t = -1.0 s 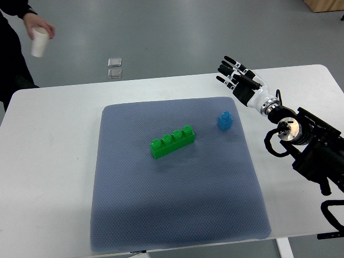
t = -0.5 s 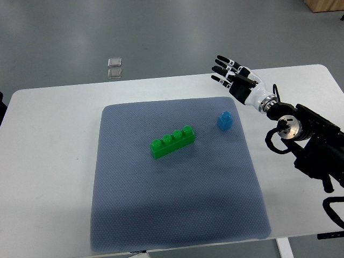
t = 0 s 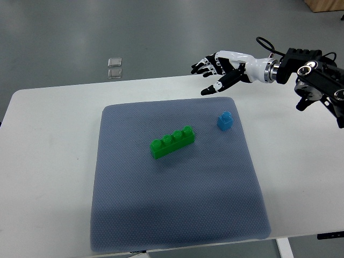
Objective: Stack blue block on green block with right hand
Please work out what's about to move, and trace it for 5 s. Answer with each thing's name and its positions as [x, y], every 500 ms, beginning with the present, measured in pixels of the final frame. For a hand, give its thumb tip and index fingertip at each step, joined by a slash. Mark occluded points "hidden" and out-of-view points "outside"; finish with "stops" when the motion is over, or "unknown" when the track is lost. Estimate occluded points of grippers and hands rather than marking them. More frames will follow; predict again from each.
small blue block: [225, 121] [225, 121] [225, 121] [225, 121] [225, 121] [225, 121] [220, 114] [213, 102] [200, 102] [184, 109] [181, 119]
right robot hand: [202, 94]/[192, 72] [220, 112]/[200, 97] [224, 121]/[207, 107] [229, 129]/[214, 116] [230, 128]/[217, 117] [226, 124]/[216, 116] [222, 117]/[211, 111] [215, 105]/[203, 98] [202, 105]/[190, 99] [186, 112]/[175, 105] [182, 121]/[172, 114]

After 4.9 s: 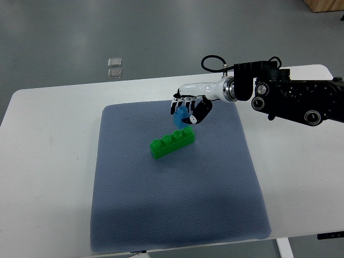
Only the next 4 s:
small blue block: [182, 118] [180, 123] [176, 127] [177, 129] stops
right robot hand: [183, 120]/[172, 113] [181, 126]/[170, 119] [177, 130]/[166, 123] [178, 132]/[167, 125] [182, 135]/[171, 128] [182, 135]/[171, 128] [185, 134]/[173, 124] [188, 140]/[173, 124] [187, 138]/[172, 122]

